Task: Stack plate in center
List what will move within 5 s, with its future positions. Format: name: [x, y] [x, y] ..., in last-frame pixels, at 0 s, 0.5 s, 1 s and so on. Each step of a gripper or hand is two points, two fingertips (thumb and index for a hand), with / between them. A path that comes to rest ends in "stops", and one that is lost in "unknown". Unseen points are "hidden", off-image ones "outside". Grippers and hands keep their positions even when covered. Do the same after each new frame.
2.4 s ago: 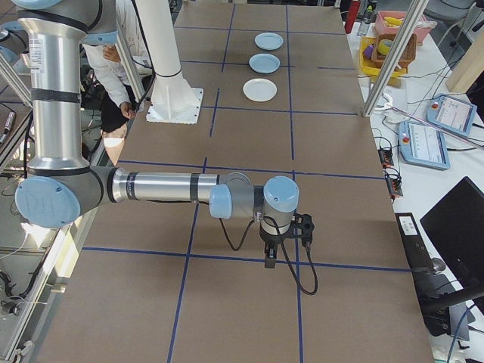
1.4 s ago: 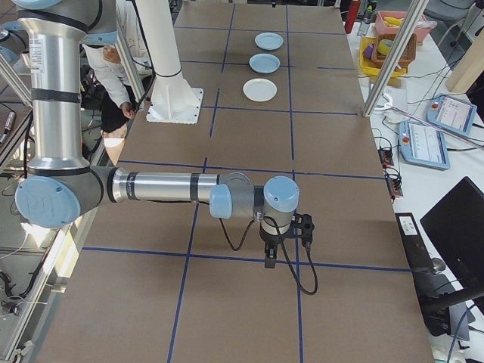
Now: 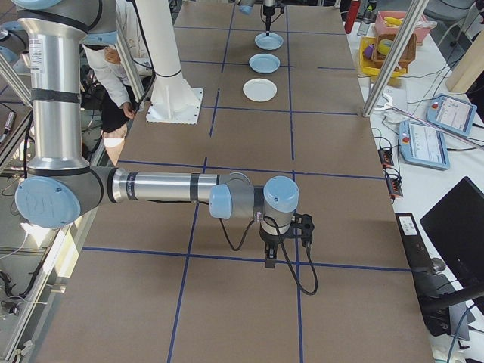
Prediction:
light blue plate: [268, 41] [266, 42] [264, 42] [265, 44] [268, 45] [270, 47] [267, 54] [264, 62] stops
left gripper: [268, 36]/[268, 33] [266, 36]/[266, 34] [264, 37]/[264, 35] [264, 38]/[264, 35] [266, 39]/[266, 36] [267, 40]/[267, 38] [265, 45]/[265, 42] [263, 50]/[263, 47] [263, 60]/[262, 57] [263, 69]/[262, 66] [259, 76]/[259, 73]
hand on the left: [135, 113]/[132, 118] [121, 111]/[118, 116] [107, 109]/[104, 113] [104, 110]/[102, 115] [104, 113]/[102, 118] [103, 115]/[102, 120] stops
hand on the right: [110, 48]/[104, 51] [108, 59]/[103, 62] [107, 69]/[102, 73] [108, 80]/[104, 84] [110, 90]/[107, 96] [112, 100]/[110, 106] [113, 100]/[110, 106] [113, 100]/[111, 107] [115, 101]/[112, 107] stops

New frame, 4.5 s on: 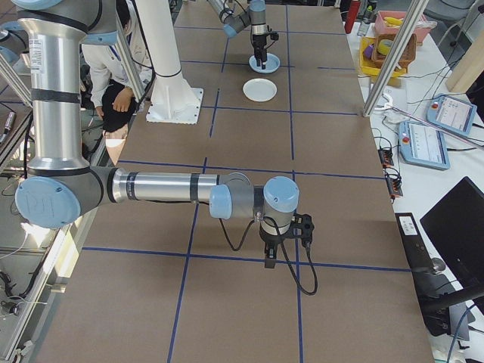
white plate: [259, 90] [259, 90] [259, 90] [259, 90] [260, 88] [261, 76] [262, 64] [263, 55] [263, 57] [263, 58] [263, 61]
left gripper: [263, 69]/[262, 66] [260, 76]/[259, 73] [256, 82]/[256, 79] [256, 82]/[256, 80] [256, 80]/[256, 78] [258, 69]/[258, 66] [260, 57]/[260, 55] [262, 48]/[262, 46] [262, 49]/[262, 47] [263, 47]/[263, 45] [266, 38]/[266, 35]
hand on the left: [103, 115]/[102, 120] [102, 117]/[101, 122] [102, 118]/[101, 123] [111, 117]/[109, 123] [117, 116]/[115, 123] [118, 116]/[115, 123] [118, 116]/[116, 123] [119, 116]/[116, 123] [119, 116]/[116, 123] [121, 117]/[117, 123] [127, 117]/[122, 124]
hand on the right: [116, 101]/[113, 108] [117, 102]/[114, 109] [117, 102]/[115, 109] [115, 99]/[114, 106] [114, 94]/[112, 99] [112, 77]/[109, 80] [110, 60]/[107, 61] [108, 47]/[104, 46] [107, 48]/[103, 49] [109, 58]/[105, 62] [115, 89]/[114, 97]

